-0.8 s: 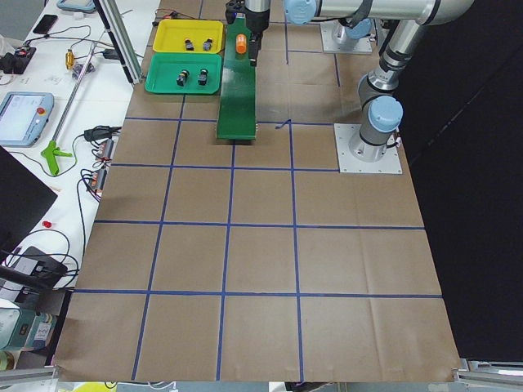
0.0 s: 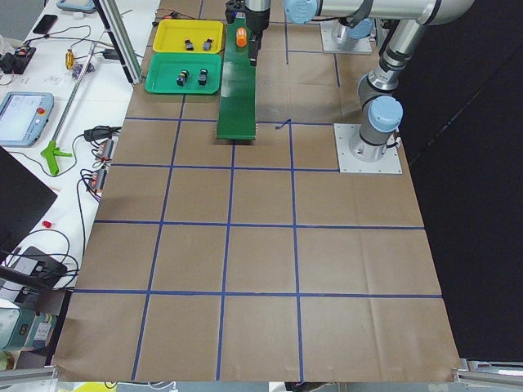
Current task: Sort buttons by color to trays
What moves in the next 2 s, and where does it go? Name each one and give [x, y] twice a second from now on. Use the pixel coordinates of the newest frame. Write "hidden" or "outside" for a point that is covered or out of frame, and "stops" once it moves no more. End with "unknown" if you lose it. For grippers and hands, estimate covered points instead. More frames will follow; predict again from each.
orange cylinder: [241, 37] [242, 30] [242, 24] [242, 18] [243, 12]

